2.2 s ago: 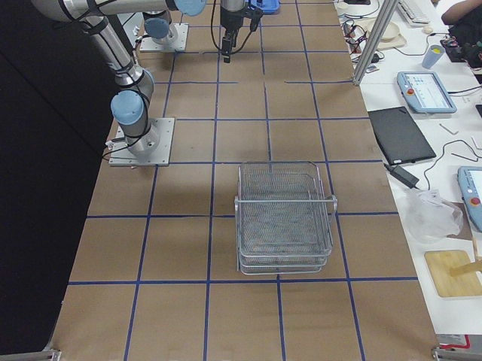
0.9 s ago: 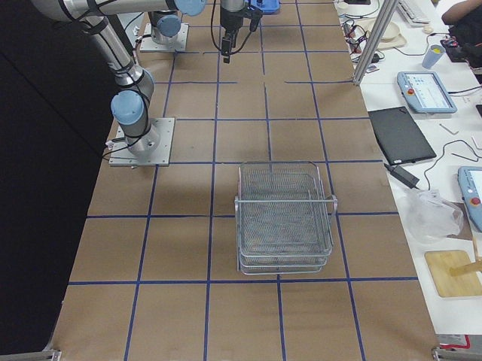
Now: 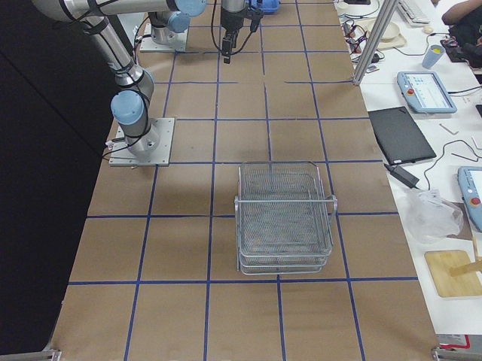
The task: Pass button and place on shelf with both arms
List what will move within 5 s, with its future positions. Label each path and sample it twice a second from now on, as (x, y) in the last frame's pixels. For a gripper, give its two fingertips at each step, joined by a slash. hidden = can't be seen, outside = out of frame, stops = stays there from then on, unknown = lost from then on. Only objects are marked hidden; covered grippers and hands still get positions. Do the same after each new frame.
robot's left gripper: outside outside outside/(254, 2) outside outside outside outside outside outside outside (255, 5)/outside
robot's right gripper: (233, 49)/(227, 63) (237, 51)/(231, 66) (244, 57)/(234, 70) (256, 43)/(238, 55) (263, 36)/(242, 44) (268, 25)/(245, 29) (269, 22)/(246, 25) (267, 25)/(245, 27) (267, 27)/(244, 29) (268, 29)/(246, 30) (275, 27)/(252, 27)

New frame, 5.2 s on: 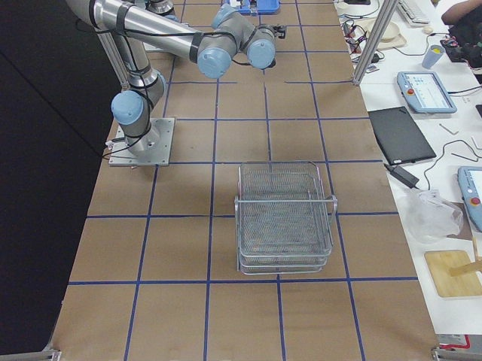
robot's right gripper: (277, 27)/(254, 27) (277, 26)/(254, 24) (272, 25)/(250, 24) (268, 24)/(246, 22) (262, 23)/(241, 21) (260, 18)/(239, 15) (257, 20)/(237, 17) (258, 17)/(237, 14) (255, 16)/(234, 13) (253, 15)/(232, 12) (250, 14)/(229, 11)

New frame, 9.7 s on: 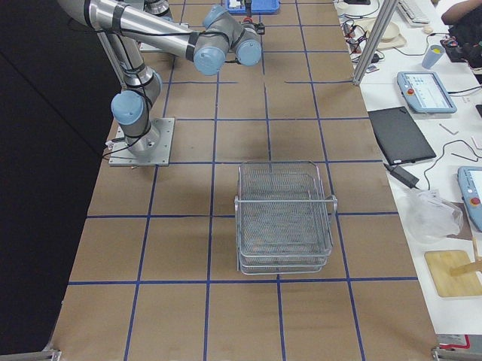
red push button: hidden hidden hidden (253, 116) (263, 145) (268, 158) (274, 171) (277, 179) (275, 173) (279, 171) (279, 171)
robot's left gripper: (249, 17)/(249, 5) (254, 17)/(256, 13) (255, 5)/(257, 8) outside outside stops
robot's right gripper: (250, 24)/(240, 24) (248, 39)/(240, 44) (242, 75)/(239, 83) (250, 104)/(251, 110) (261, 139)/(263, 146) (270, 160)/(272, 167) (275, 169)/(277, 177) (275, 171)/(276, 180) (264, 150)/(266, 169) (246, 124)/(247, 144) (249, 91)/(246, 110)

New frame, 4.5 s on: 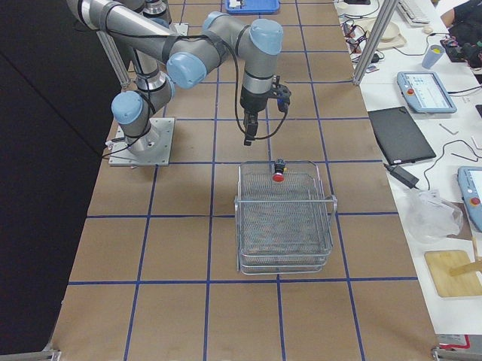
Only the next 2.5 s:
robot's right gripper: (246, 124)/(247, 143) (249, 90)/(246, 109) (246, 55)/(243, 70) (236, 54)/(234, 68) stops

